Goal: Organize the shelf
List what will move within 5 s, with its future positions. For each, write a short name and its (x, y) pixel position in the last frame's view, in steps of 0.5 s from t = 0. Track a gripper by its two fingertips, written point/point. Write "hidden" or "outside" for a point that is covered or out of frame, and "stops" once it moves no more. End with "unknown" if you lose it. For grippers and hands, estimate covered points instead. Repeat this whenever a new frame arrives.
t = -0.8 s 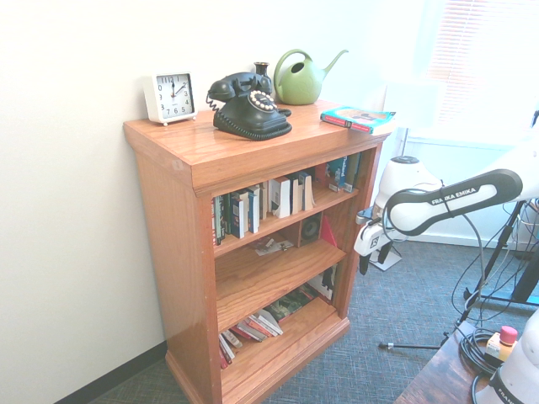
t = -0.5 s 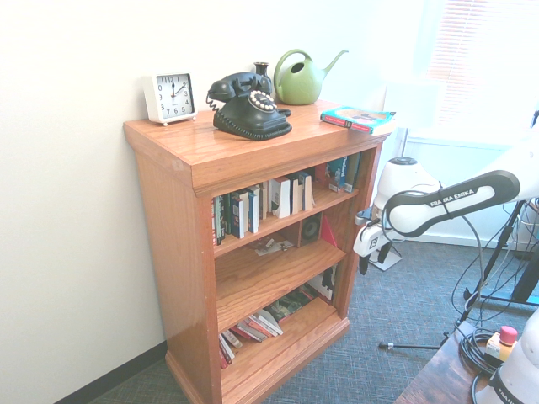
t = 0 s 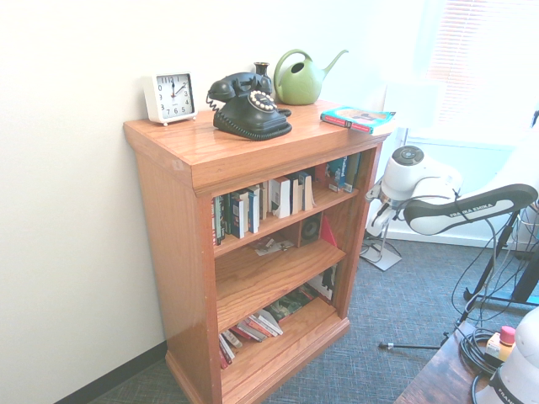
turquoise and red book: (358, 119) (358, 119) (358, 119) (358, 119) (358, 119) (358, 119) (358, 119) (357, 118) (358, 117) (362, 110) (389, 112)
robot gripper: (365, 235)/(376, 238) (378, 188)/(382, 201) (390, 141)/(387, 164) (383, 129)/(380, 153) (372, 120)/(369, 144) (370, 113)/(366, 137) (367, 111)/(364, 136) (366, 115)/(364, 131) (366, 117)/(365, 126) (371, 111)/(369, 120) (400, 114)/(397, 122)

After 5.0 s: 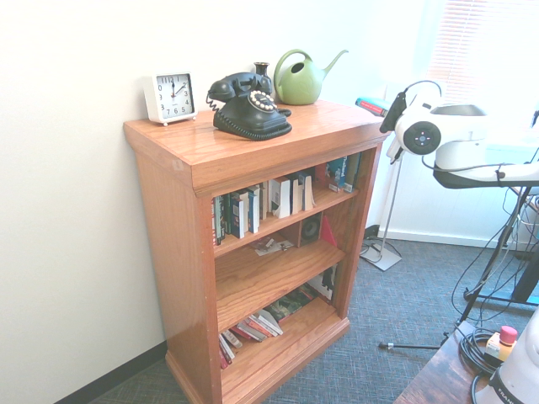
turquoise and red book: (389, 112) (399, 137) (396, 161) (375, 179) (357, 185) (342, 189) (333, 194) (329, 192) (326, 190) stops
robot gripper: (400, 114)/(397, 122) (410, 137)/(406, 145) (407, 161)/(402, 168) (384, 178)/(380, 186) (366, 184)/(361, 191) (351, 187)/(346, 194) (343, 192)/(337, 196) (339, 189)/(333, 194) (336, 186)/(330, 189) stops

